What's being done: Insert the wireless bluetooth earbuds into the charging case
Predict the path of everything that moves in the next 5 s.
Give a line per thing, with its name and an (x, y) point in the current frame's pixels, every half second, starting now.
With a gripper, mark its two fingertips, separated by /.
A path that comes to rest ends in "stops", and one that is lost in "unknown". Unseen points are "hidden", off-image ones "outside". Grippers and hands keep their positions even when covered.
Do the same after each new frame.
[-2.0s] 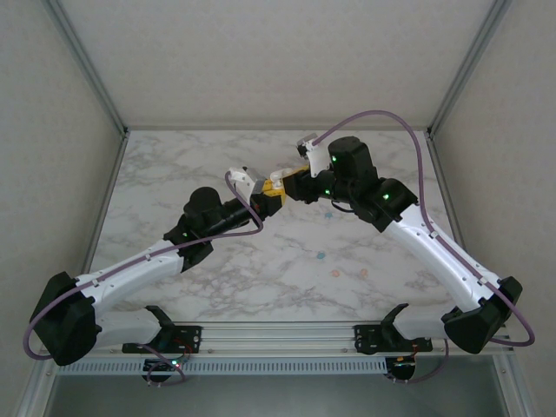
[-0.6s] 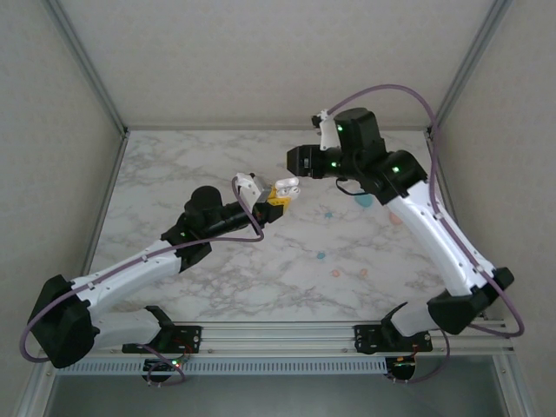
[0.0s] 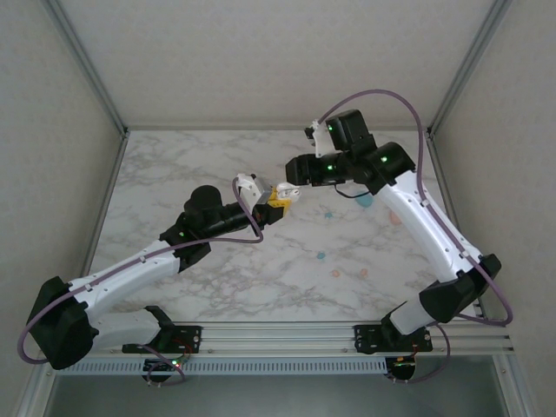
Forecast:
white charging case: (288, 191) (288, 189) (290, 189) (288, 189) hidden hidden hidden (253, 211) stops
robot's left gripper: (285, 192)/(288, 197) (284, 191)/(287, 196) (286, 191)/(289, 196) (283, 187)/(287, 191) (263, 199)/(267, 199) (262, 208)/(265, 207) (255, 212)/(262, 210) (239, 212)/(252, 210) (226, 198)/(242, 195) stops
robot's right gripper: (286, 175)/(301, 175) (295, 179)/(310, 178) (284, 172)/(299, 174) (291, 177)/(306, 178) (327, 192)/(347, 197) (331, 203)/(350, 209) (337, 201)/(358, 208) (356, 195)/(377, 201) (351, 187)/(371, 191) (348, 199)/(365, 201) (352, 203)/(366, 204)

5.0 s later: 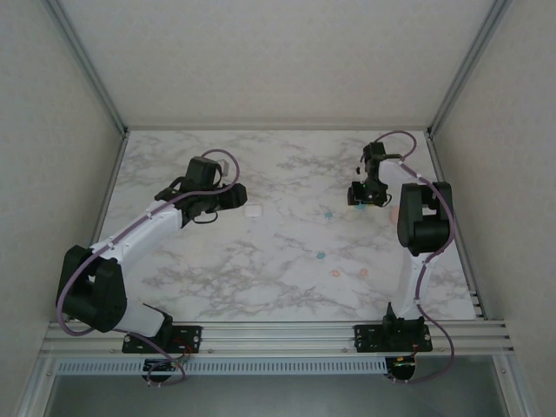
blue charging case: (361, 201) (363, 200) (359, 204) (322, 191) (306, 185) (306, 187) (302, 184) (301, 177) (302, 175) (302, 173) (296, 177)
robot's left gripper: (226, 195)/(241, 193) (227, 196)/(242, 193) (231, 192)/(245, 189) (254, 167)/(266, 164) (288, 176)/(300, 176) (297, 184)/(302, 184) (294, 182)/(298, 180) (293, 172)/(296, 170) (294, 173)/(296, 170) (294, 171)/(296, 169) (277, 173)/(289, 175)
robot's right gripper: (352, 204)/(366, 204) (354, 202)/(368, 203) (351, 205)/(362, 206) (309, 186)/(318, 176) (296, 196)/(303, 184) (295, 197)/(302, 185) (306, 199)/(319, 179) (305, 197)/(315, 175) (302, 189)/(309, 171) (302, 187)/(306, 174) (300, 189)/(302, 178)

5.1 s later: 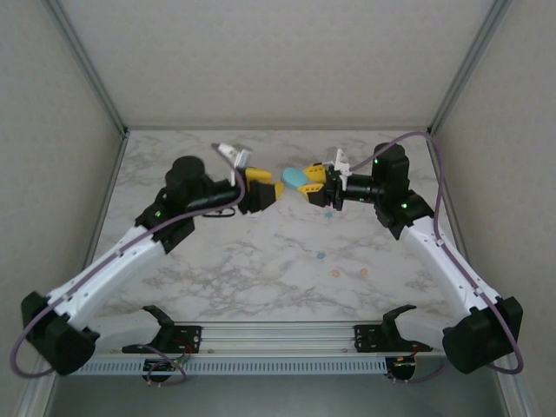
blue charging case: (295, 178) (288, 189) (287, 191) (285, 191) (285, 190) (286, 187) (285, 185) (284, 184) (286, 188) (283, 183) (275, 179)
robot's left gripper: (269, 174)/(281, 183) (271, 182)/(281, 202) (282, 184)/(287, 203) (284, 186)/(288, 201) (284, 187)/(287, 198) (284, 185)/(287, 195) (283, 183)/(287, 193) (283, 182)/(286, 192) (282, 185)/(286, 195) (283, 185)/(287, 195) (274, 184)/(279, 192)
robot's right gripper: (298, 190)/(300, 179) (295, 200)/(294, 189) (292, 203)/(292, 192) (292, 201)/(291, 190) (291, 201)/(291, 190) (291, 200)/(292, 183) (291, 197)/(295, 180) (291, 196)/(294, 180) (292, 192)/(296, 176) (292, 175)/(300, 162) (322, 157)/(333, 153)

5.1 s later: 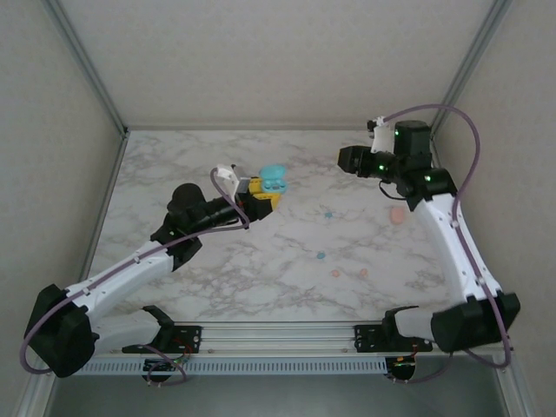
robot's right gripper: (336, 156)/(347, 157) (328, 208)/(339, 214) (322, 213)/(333, 219) (321, 210)/(331, 215) stops

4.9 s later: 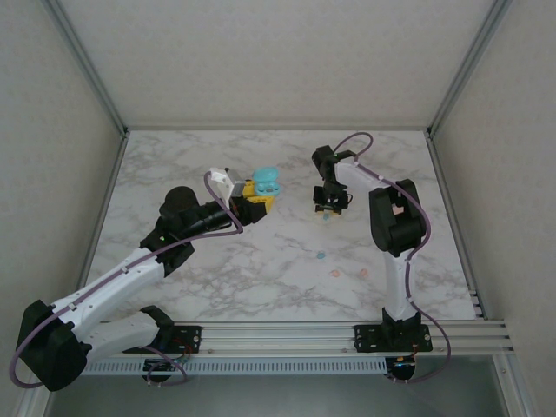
blue earbud: (326, 216) (327, 216) (315, 206) (304, 196) (295, 188) (296, 181) (289, 182) (284, 184) (282, 184) stops
robot's right gripper: (321, 213)/(329, 214) (321, 215)/(328, 216) (322, 216)/(327, 216) (303, 187)/(306, 189) (292, 182)/(293, 185) (295, 173)/(297, 175) (285, 176)/(286, 178) (279, 179)/(281, 180) stops

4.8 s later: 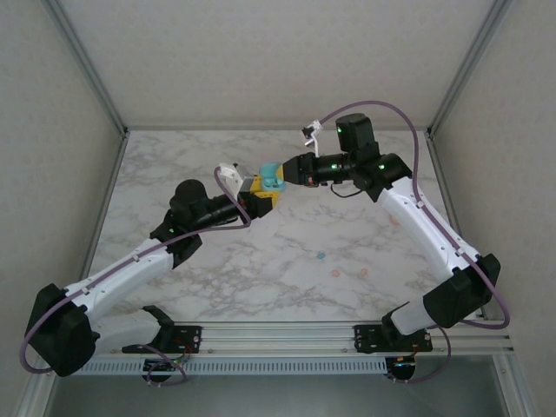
blue charging case: (272, 177) (273, 177) (273, 176) (266, 174) (260, 173) (259, 174) stops
blue earbud: (280, 182) (280, 182) (279, 182) (273, 178) (267, 177) (266, 178) stops
blue earbud: (321, 255) (321, 255) (321, 255) (321, 255) (321, 255) (321, 255) (321, 255) (316, 254) (307, 252) (308, 255) (311, 263)
robot's left gripper: (271, 181)/(277, 189) (271, 181)/(277, 189) (270, 180)/(276, 189) (264, 176)/(271, 184) (258, 177)/(265, 185) (257, 177)/(264, 186) stops
robot's right gripper: (276, 176)/(280, 177) (276, 176)/(282, 177) (290, 170)/(300, 171) (338, 189)/(354, 196) (324, 227)/(337, 233) (319, 236)/(331, 241) (313, 248)/(324, 252) (311, 253)/(320, 255) (302, 245)/(312, 247) (298, 244)/(308, 245) (299, 258)/(308, 259)

